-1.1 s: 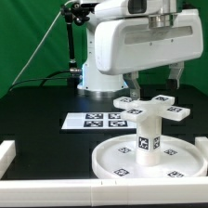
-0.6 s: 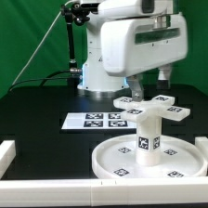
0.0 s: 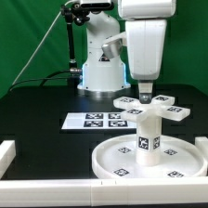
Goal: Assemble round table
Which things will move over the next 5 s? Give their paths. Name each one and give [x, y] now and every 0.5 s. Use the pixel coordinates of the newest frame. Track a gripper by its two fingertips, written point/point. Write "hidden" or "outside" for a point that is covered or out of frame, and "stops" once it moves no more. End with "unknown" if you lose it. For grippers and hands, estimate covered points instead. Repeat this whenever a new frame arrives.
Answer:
white cross-shaped table base: [150, 108] [150, 108] [150, 108] [150, 108] [149, 108] [145, 108] [145, 108] [147, 108] [148, 108] stops
white cylindrical table leg: [149, 140] [149, 140] [149, 140] [149, 140] [147, 140] [144, 140] [144, 140] [145, 140] [146, 140] [149, 140] [149, 140]
white round tabletop: [150, 160] [150, 160] [150, 160] [150, 160] [148, 160] [145, 160] [145, 160] [146, 160] [147, 160] [150, 160] [150, 160]
gripper: [146, 101]/[146, 92] [155, 103]/[143, 94] [155, 110]/[145, 99] [153, 116]/[144, 104] [149, 114]/[145, 106] [141, 114]/[148, 106] [137, 114]/[152, 107] [135, 113]/[158, 108] [133, 112]/[160, 110] [137, 110]/[163, 111] [140, 109]/[159, 112]

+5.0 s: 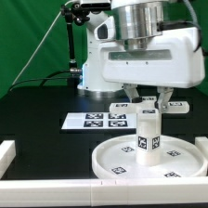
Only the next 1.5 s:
gripper: [140, 109]/[159, 112] [145, 108]/[154, 112] [148, 108]/[150, 113] [153, 108]/[146, 114]

